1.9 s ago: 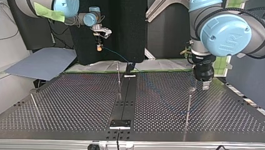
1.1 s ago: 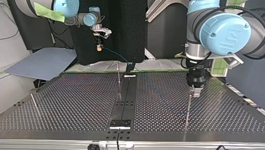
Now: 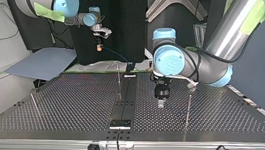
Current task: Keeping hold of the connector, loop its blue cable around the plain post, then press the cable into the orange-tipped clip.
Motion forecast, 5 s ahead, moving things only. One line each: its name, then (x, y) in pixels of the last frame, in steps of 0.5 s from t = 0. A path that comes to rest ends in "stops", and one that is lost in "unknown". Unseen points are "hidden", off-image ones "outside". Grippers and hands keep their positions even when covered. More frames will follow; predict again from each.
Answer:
robot's left gripper: (162, 103) (170, 101) (168, 102) (170, 105) (170, 106) (172, 104) (172, 104) (174, 101) (167, 99) (166, 101) (165, 102)

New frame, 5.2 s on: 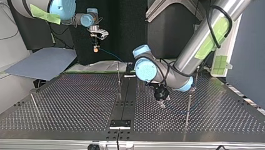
blue cable with connector: (154, 91) (155, 91) (155, 91) (155, 90) (157, 89) (159, 88) (161, 87) (161, 86) (160, 85) stops
robot's left gripper: (166, 104) (161, 99) (155, 92) (152, 86) (150, 84) (148, 79) (145, 76) (143, 71) (140, 68) (137, 65) (136, 60)

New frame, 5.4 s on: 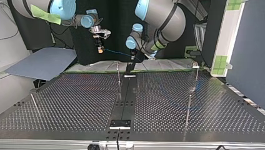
robot's left gripper: (133, 57) (131, 59) (132, 60) (132, 61) (131, 62) (131, 60) (130, 59) (128, 57) (126, 60) (124, 61) (124, 63)
robot's right gripper: (102, 50) (102, 50) (102, 50) (102, 50) (102, 51) (99, 51) (99, 51) (98, 53) (96, 55) (93, 57) (93, 58)

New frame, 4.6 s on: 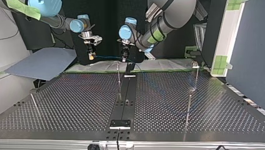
robot's left gripper: (124, 61) (125, 63) (125, 61) (125, 61) (125, 62) (125, 62) (125, 63) (125, 64) (126, 65) (125, 66) (126, 68)
robot's right gripper: (93, 57) (93, 58) (93, 58) (94, 57) (94, 58) (93, 60) (93, 61) (93, 61) stops

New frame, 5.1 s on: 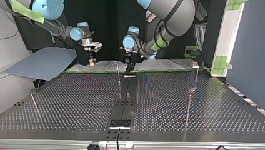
robot's left gripper: (126, 67) (126, 66) (126, 67) (127, 70) (129, 72) (128, 74) (128, 74) (129, 74) (129, 76) stops
robot's right gripper: (93, 63) (94, 63) (93, 63) (93, 64) (92, 68) (91, 70) (91, 72) (91, 72) (89, 73) (88, 76) (88, 76)

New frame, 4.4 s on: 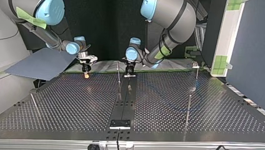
robot's left gripper: (128, 76) (129, 77) (129, 76) (129, 74) (128, 71) (128, 68) (127, 63) (125, 63) (124, 59) stops

